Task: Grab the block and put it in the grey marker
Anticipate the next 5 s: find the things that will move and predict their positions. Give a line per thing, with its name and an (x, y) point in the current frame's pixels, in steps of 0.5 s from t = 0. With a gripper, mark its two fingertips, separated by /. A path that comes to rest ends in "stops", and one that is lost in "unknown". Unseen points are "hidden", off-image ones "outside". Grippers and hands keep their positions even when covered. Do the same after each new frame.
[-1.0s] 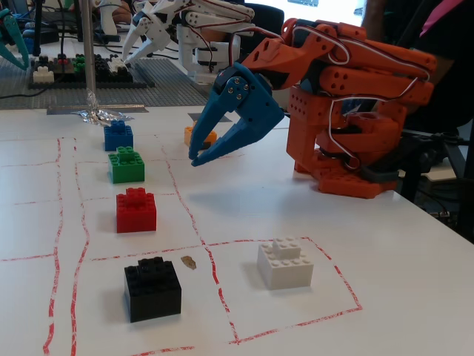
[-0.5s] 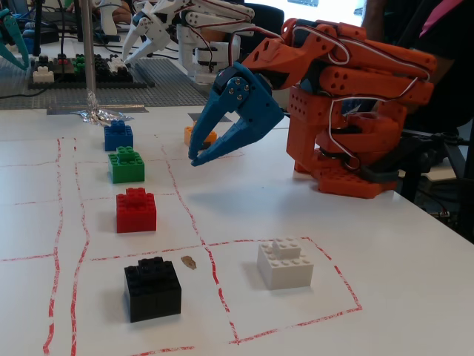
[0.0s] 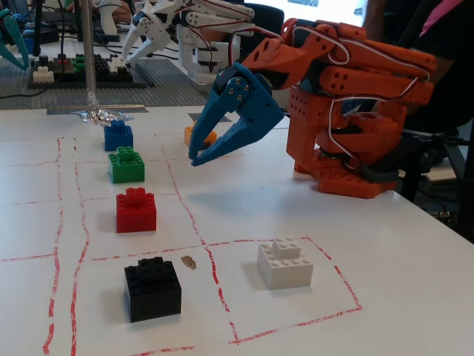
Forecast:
orange block: (201, 136) (201, 136) (201, 136) (201, 136) (201, 136) (201, 136) (201, 136) (201, 136) (198, 123) (195, 102) (195, 82)
gripper: (197, 165)/(197, 165) (197, 165)/(197, 165) (205, 151)/(205, 151) (204, 104)/(204, 104) (216, 107)/(186, 99) (208, 113)/(180, 105) (204, 129)/(180, 121) (212, 139)/(190, 133) (209, 145)/(199, 142) (212, 128)/(192, 126) (208, 92)/(187, 90)

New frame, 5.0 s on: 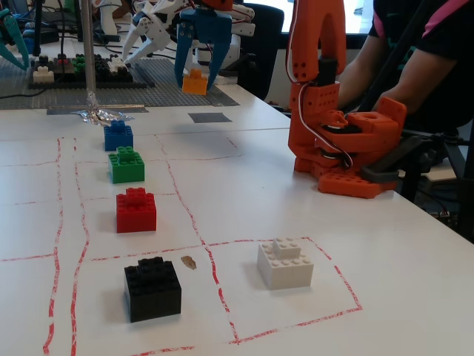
orange block: (195, 82) (206, 91) (209, 108) stops
gripper: (208, 92)/(187, 90) (220, 100)/(201, 100) (218, 117)/(199, 117) (227, 116)/(201, 117) (243, 98)/(197, 102) (228, 95)/(225, 96) (197, 132)/(197, 132) (179, 148)/(179, 148) (191, 162)/(191, 162) (195, 163)/(195, 163) (195, 163)/(195, 163)

